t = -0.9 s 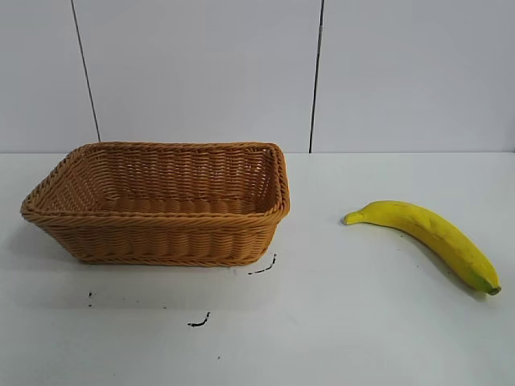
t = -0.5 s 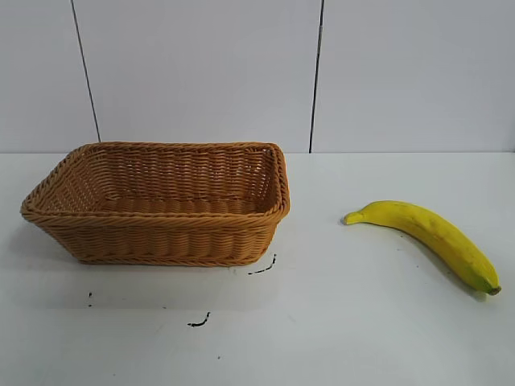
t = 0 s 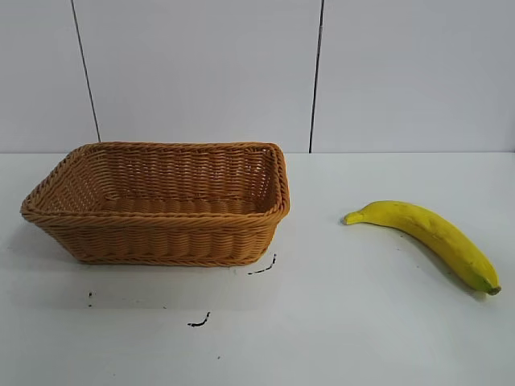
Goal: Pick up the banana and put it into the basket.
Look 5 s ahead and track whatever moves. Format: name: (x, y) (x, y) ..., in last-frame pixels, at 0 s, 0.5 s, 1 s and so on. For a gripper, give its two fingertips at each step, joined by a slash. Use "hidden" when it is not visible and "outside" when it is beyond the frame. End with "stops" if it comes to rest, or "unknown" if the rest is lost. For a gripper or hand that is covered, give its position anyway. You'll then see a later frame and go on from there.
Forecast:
yellow banana: (431, 234) (431, 234) (431, 234) (431, 234) (431, 234) (431, 234) (431, 234) (431, 228) (428, 187) (402, 102) (307, 76)
black robot gripper: outside outside (492, 101)/(513, 82) (451, 140)/(500, 120) (432, 172)/(490, 151) (412, 218)/(469, 197) (401, 248)/(457, 227) (407, 247)/(454, 228) (419, 200)/(449, 185) (395, 116)/(428, 102) (301, 91)/(330, 73)

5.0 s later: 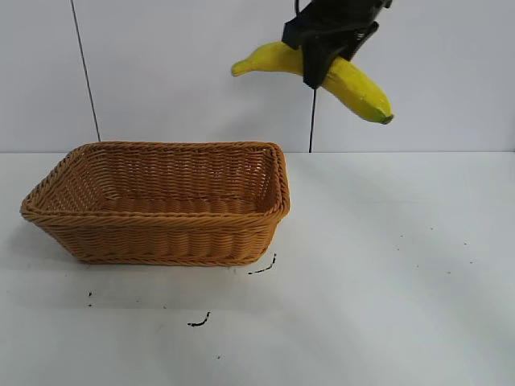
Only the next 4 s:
yellow banana: (318, 73) (184, 105) (179, 142) (175, 179) (172, 199) stops
black robot gripper: (311, 88)/(341, 70) (184, 123)/(206, 107) (175, 144)/(204, 122) (166, 166)/(202, 138) (169, 131)/(228, 101) (301, 113)/(359, 101) (409, 115)/(473, 111) (453, 116)/(510, 113) outside

